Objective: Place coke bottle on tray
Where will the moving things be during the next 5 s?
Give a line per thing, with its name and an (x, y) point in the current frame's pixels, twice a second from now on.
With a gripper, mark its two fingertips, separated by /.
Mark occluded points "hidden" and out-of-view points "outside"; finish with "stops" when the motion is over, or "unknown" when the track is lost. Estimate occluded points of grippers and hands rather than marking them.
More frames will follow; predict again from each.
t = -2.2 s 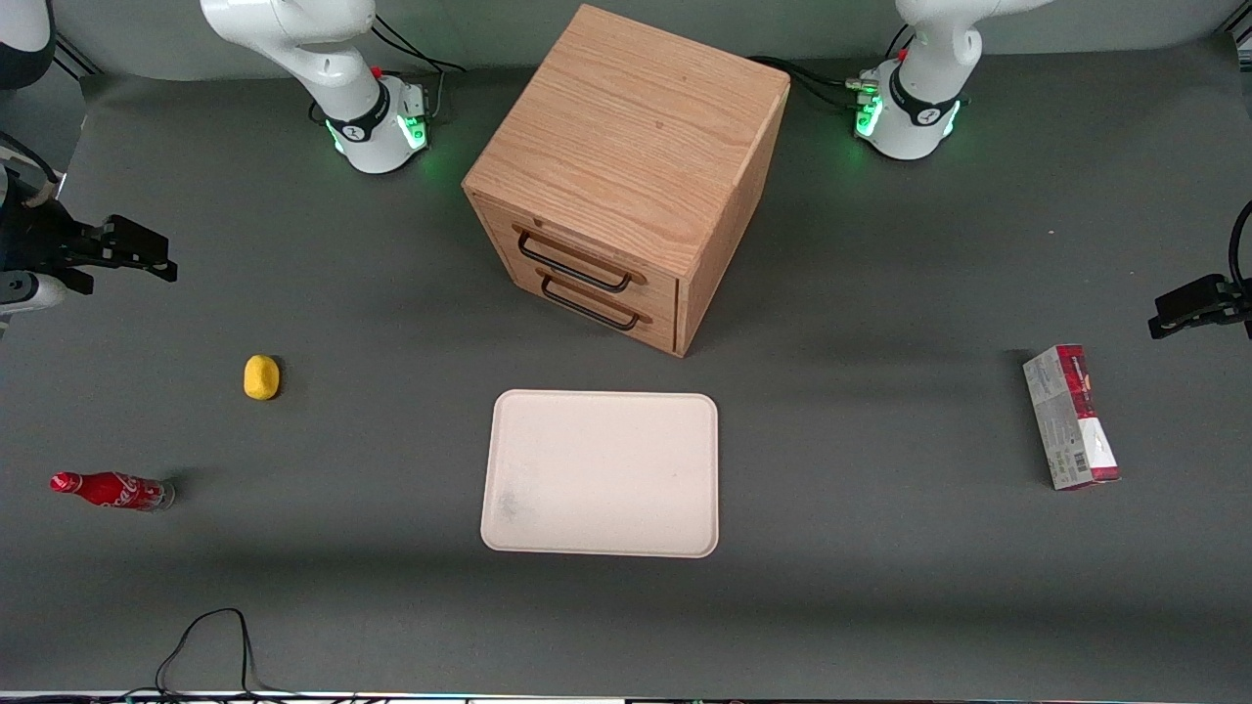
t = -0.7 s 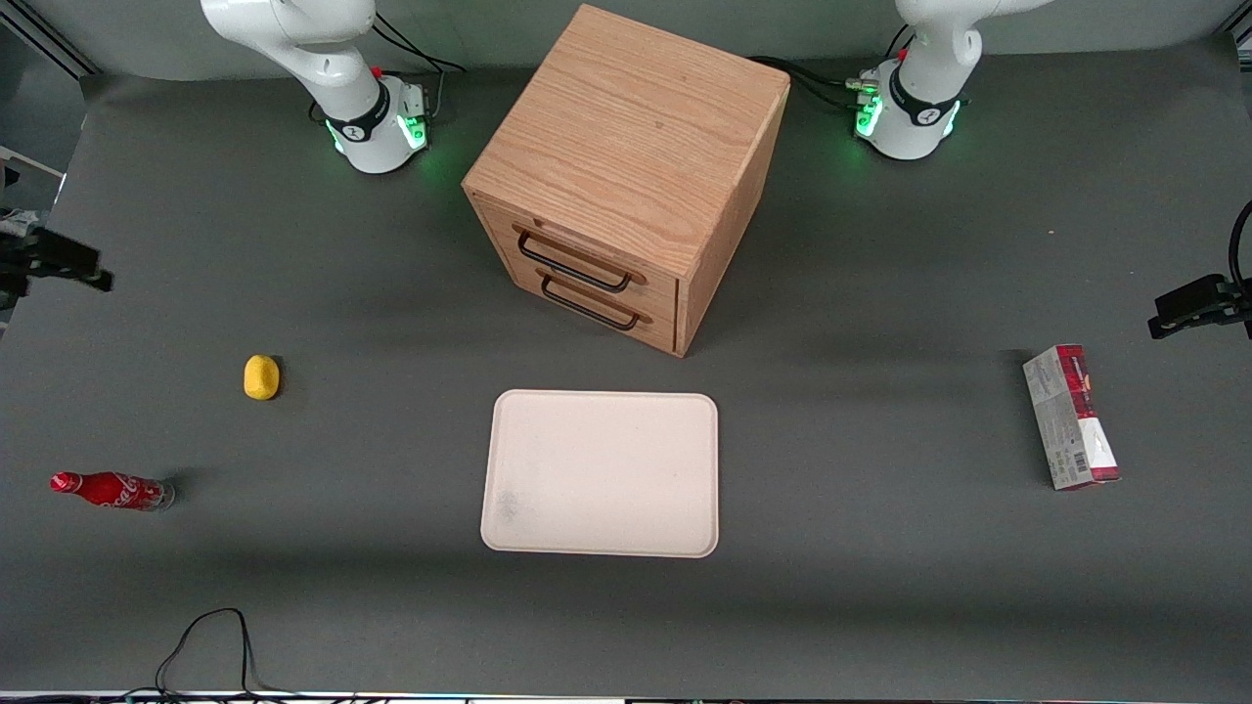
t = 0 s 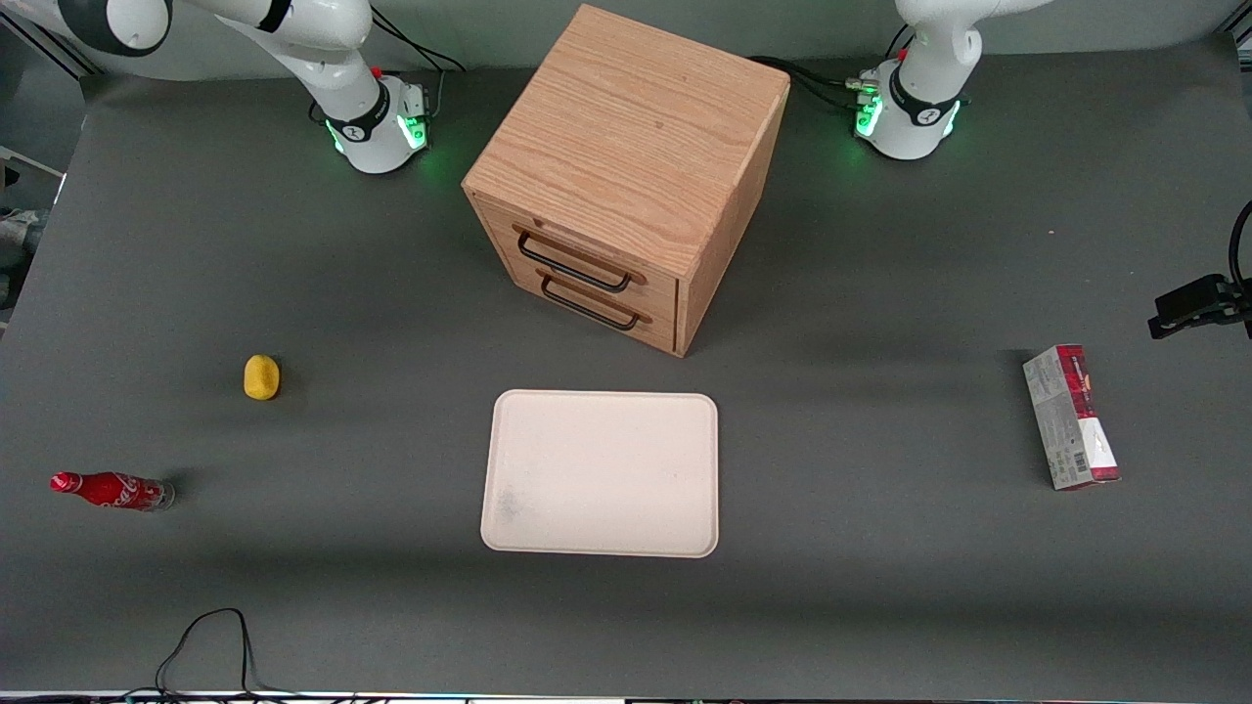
red coke bottle: (117, 491) (117, 491) (117, 491) (117, 491) (117, 491) (117, 491) (117, 491) (100, 486) (65, 475) hidden (154, 401)
gripper: outside outside outside/(17, 449) (13, 469)/(74, 462) (42, 481)/(101, 472) (46, 487)/(105, 479) (75, 488)/(98, 485) (63, 491)/(84, 487) outside outside outside

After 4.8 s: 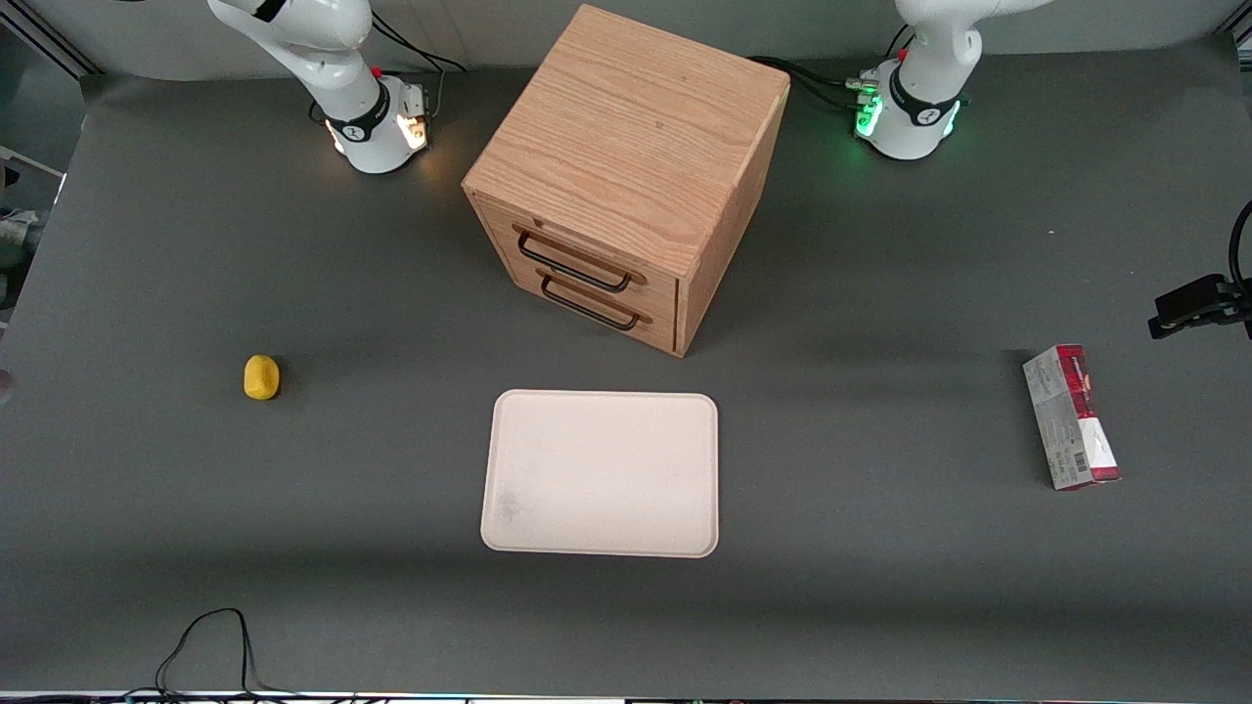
red coke bottle: hidden (180, 401) (411, 399) (476, 413) (499, 451) (509, 468) stops
gripper: outside (114, 384)/(144, 371) (377, 378)/(405, 368) (440, 391)/(465, 383) (478, 449)/(500, 442) (492, 469)/(512, 463) (485, 473)/(519, 463) (450, 458)/(514, 439) (332, 343)/(411, 325) (160, 298)/(236, 294) (107, 307)/(177, 307)

